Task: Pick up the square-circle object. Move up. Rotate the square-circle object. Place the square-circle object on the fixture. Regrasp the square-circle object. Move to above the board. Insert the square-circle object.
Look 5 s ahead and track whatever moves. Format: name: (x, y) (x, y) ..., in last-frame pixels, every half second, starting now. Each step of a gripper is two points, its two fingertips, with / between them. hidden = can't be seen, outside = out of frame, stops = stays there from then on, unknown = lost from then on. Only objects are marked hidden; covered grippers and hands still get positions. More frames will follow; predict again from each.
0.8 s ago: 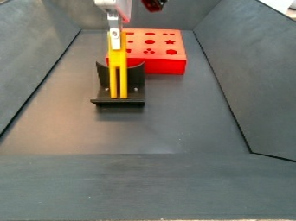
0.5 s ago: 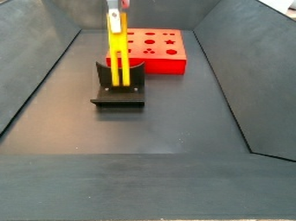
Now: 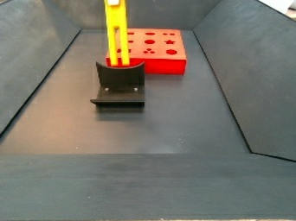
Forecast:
yellow two-pronged square-circle peg: (117, 27) (115, 9) hidden hidden hidden hidden hidden hidden hidden (161, 2) (163, 4)
gripper: (117, 8)/(114, 3) outside outside outside outside outside outside outside outside outside outside

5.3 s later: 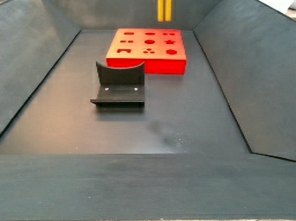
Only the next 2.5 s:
yellow two-pronged square-circle peg: (165, 6) (167, 8) (168, 10) (170, 12) (169, 15) (168, 17)
gripper: outside outside outside outside outside outside/(167, 3)

